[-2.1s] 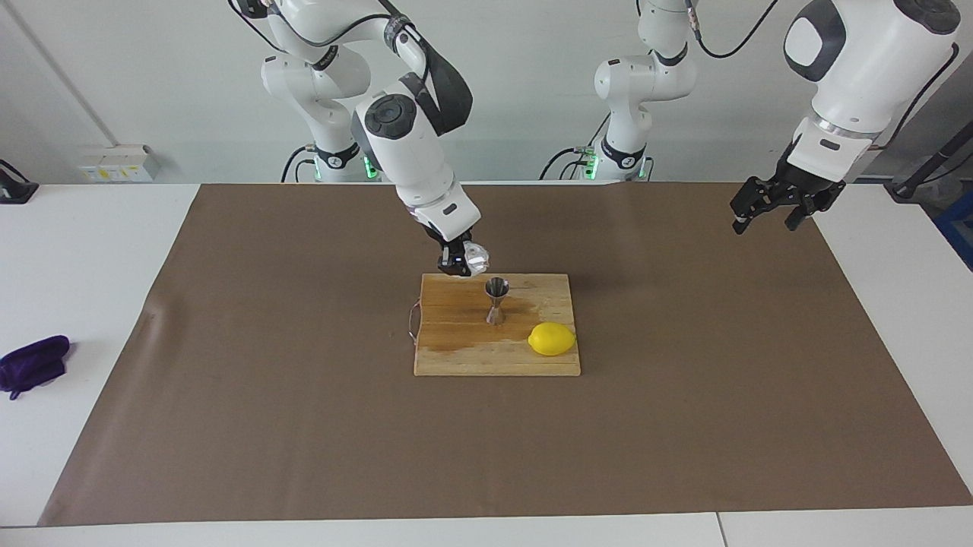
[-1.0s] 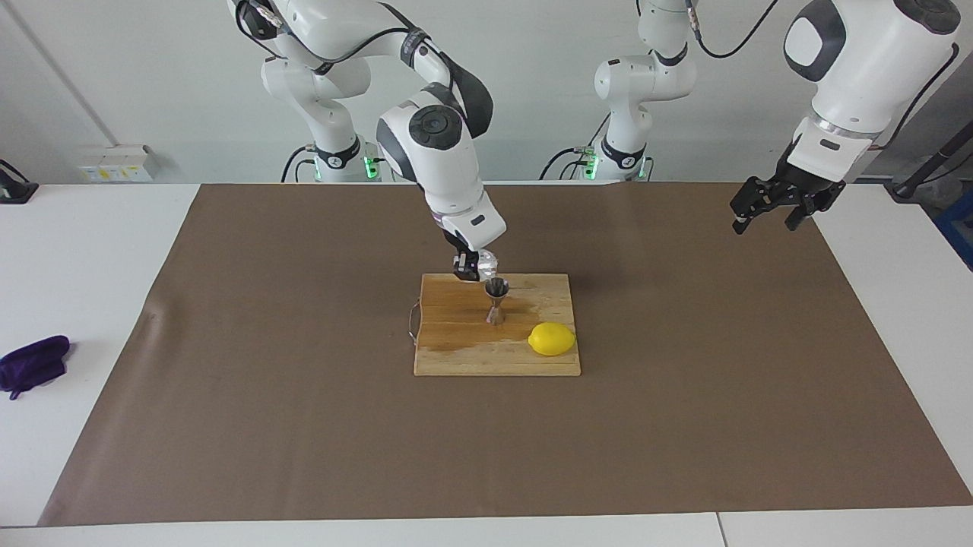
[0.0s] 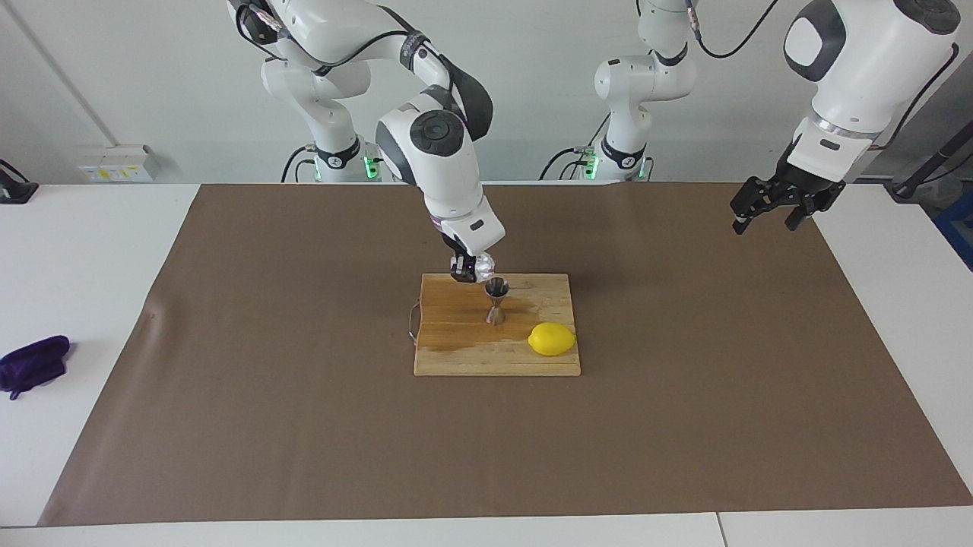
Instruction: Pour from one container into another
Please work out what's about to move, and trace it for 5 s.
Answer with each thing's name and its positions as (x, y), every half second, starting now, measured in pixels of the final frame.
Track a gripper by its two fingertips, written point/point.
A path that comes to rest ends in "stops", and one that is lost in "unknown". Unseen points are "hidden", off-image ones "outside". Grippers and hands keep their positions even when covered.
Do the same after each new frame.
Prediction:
small clear glass cup: (482, 267) (480, 273) (480, 270) (478, 267) (475, 265) (477, 266) (481, 269) (489, 270) (491, 266) (447, 265) (365, 276)
robot's right gripper: (472, 280)/(476, 260) (471, 288)/(476, 267) (474, 281)/(479, 261) (473, 280)/(478, 260) (471, 278)/(476, 258) (474, 279)/(479, 259) (475, 280)/(481, 260) (482, 286)/(488, 266) (487, 280)/(494, 259) (451, 282)/(459, 258) (364, 296)/(370, 272)

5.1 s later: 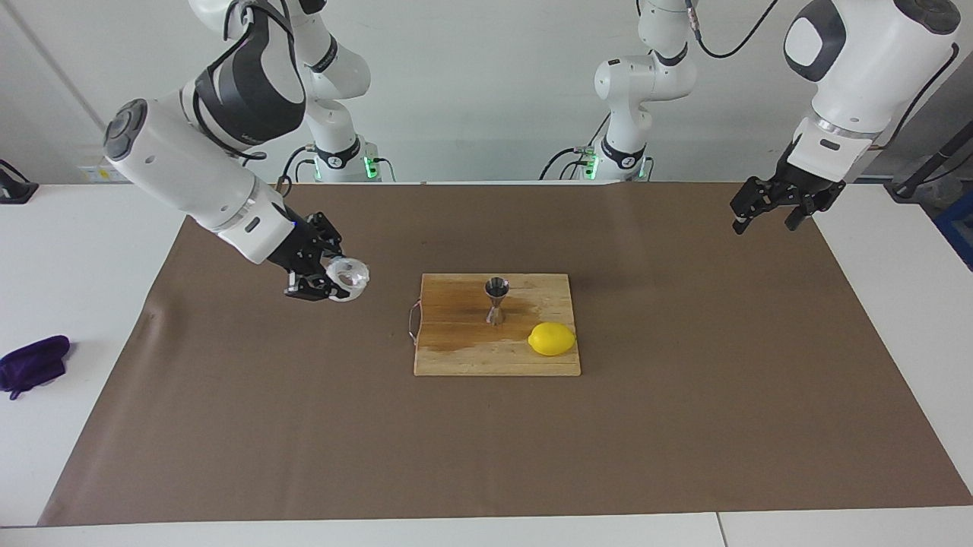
small clear glass cup: (348, 278) (298, 272) (245, 277) (247, 297) (253, 313) (252, 321) stops
robot's right gripper: (348, 294)/(353, 270) (299, 288)/(299, 266) (249, 290)/(252, 269) (245, 310)/(252, 291) (253, 326)/(261, 307) (250, 334)/(260, 309) (245, 337)/(258, 307) (224, 319)/(248, 280) (203, 307)/(245, 272) (207, 303)/(259, 288) (188, 270)/(243, 267)

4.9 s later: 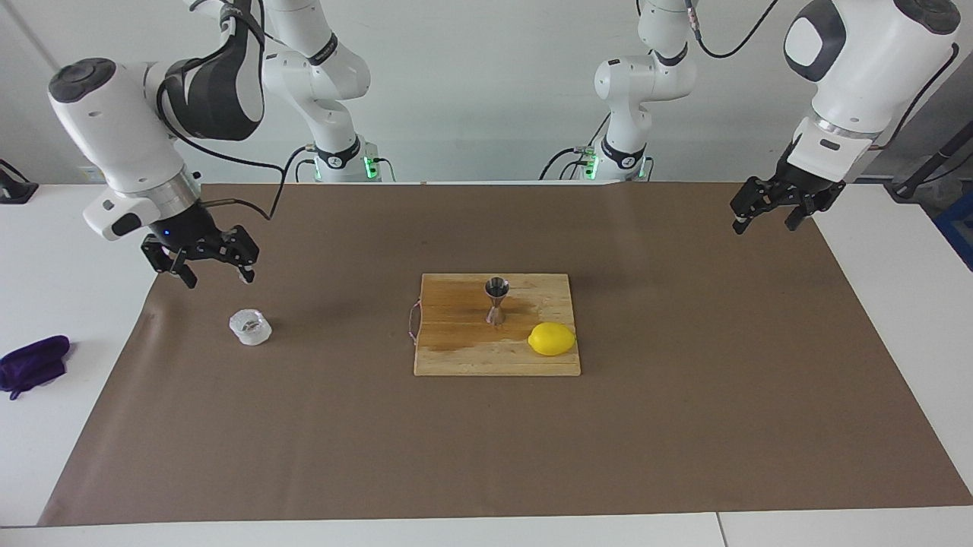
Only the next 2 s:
robot's right gripper: (196, 284)/(249, 279) (169, 229)/(227, 228) (201, 198)/(255, 200) (192, 199)/(247, 198) (183, 204)/(238, 204)

